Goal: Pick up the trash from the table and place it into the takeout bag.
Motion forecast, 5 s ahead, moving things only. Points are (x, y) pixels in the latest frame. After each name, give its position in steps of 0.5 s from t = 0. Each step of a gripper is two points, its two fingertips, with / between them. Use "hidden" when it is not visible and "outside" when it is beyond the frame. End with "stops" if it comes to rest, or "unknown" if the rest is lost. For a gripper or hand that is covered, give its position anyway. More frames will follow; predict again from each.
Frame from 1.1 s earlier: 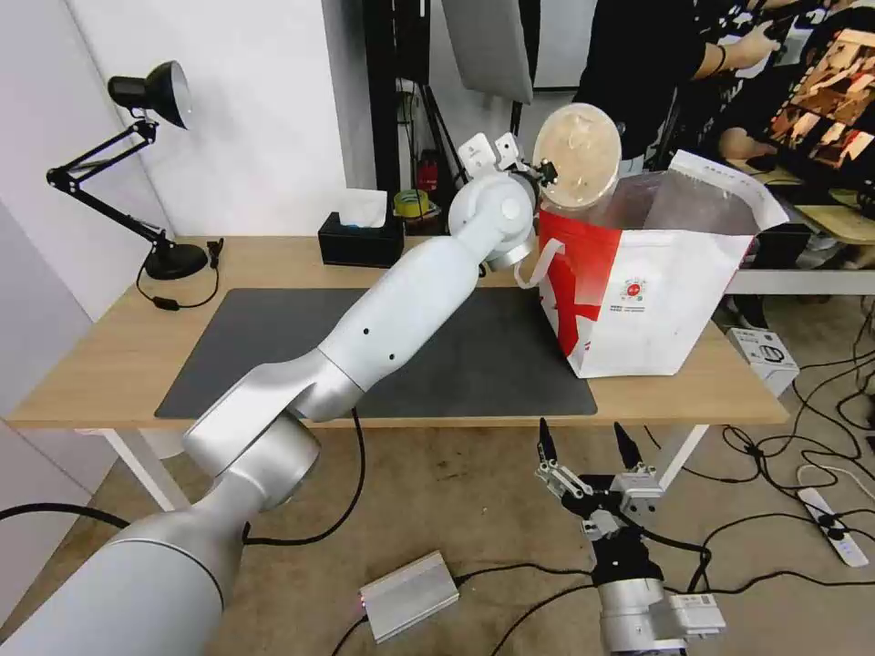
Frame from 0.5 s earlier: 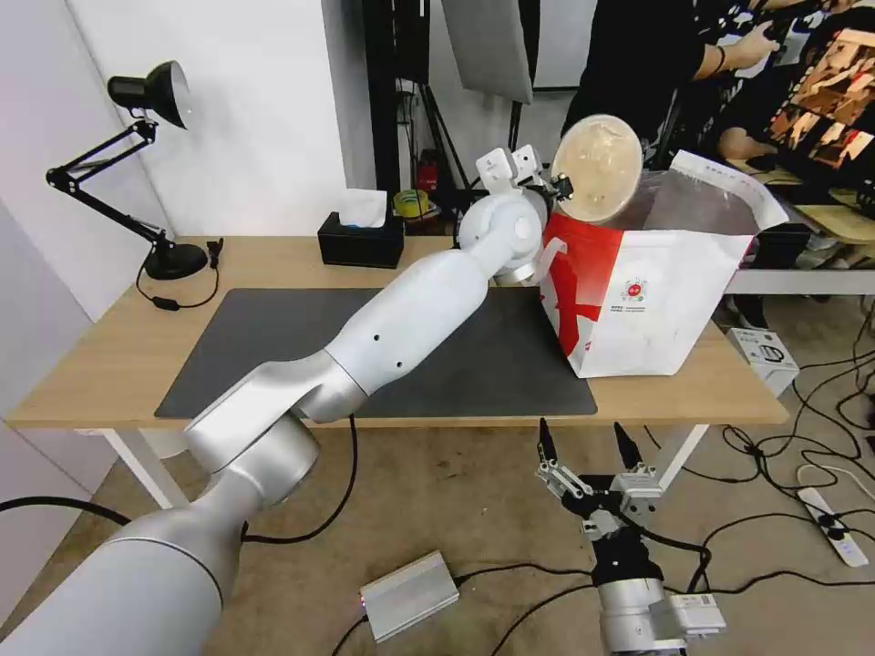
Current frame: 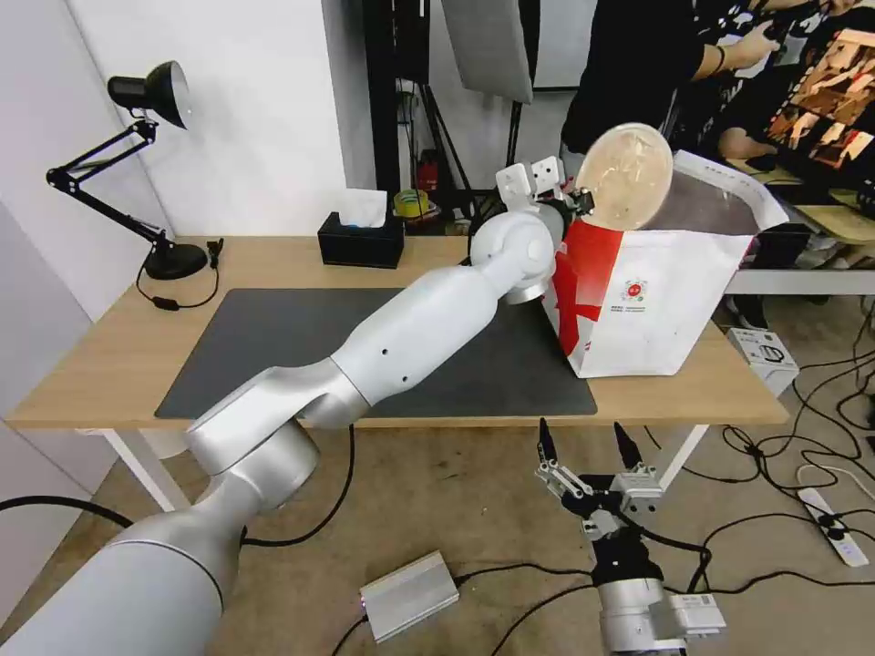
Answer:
round translucent plastic food container: (623, 179) (630, 195) (629, 197) (623, 206) (629, 210) stops
robot's left gripper: (584, 192)/(584, 192) (591, 210)/(591, 210) (582, 206)/(595, 204) (564, 204)/(613, 201) (553, 186)/(615, 186) (554, 129)/(622, 129) (512, 65)/(586, 64) (440, 132)/(507, 131) (383, 167)/(448, 168) (336, 207)/(402, 209) (299, 252)/(367, 254)

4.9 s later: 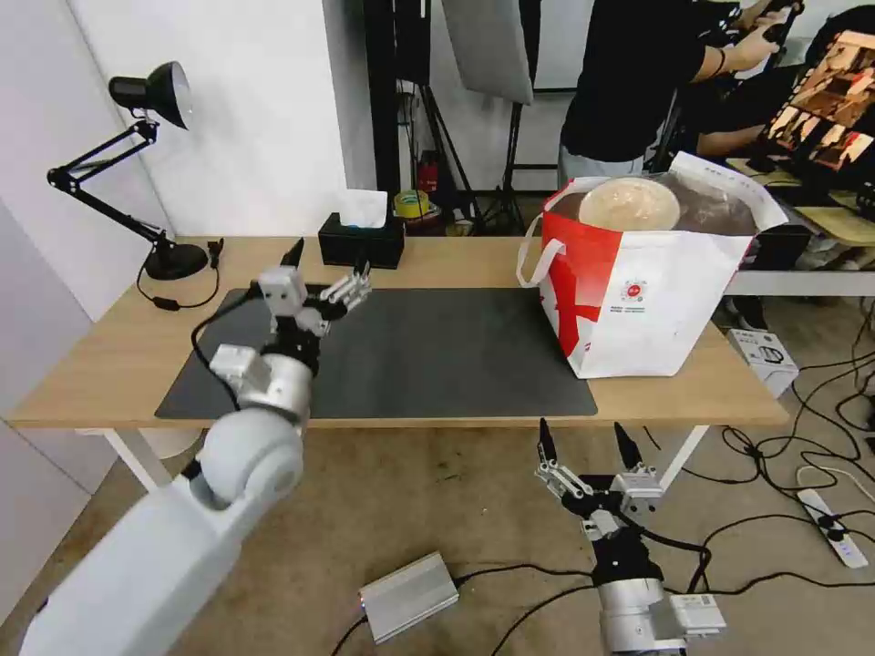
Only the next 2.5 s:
robot's left gripper: (300, 244)/(368, 245) (284, 309)/(358, 311) (247, 358)/(328, 358) (236, 388)/(319, 383) (249, 414)/(329, 408) (255, 428)/(334, 422)

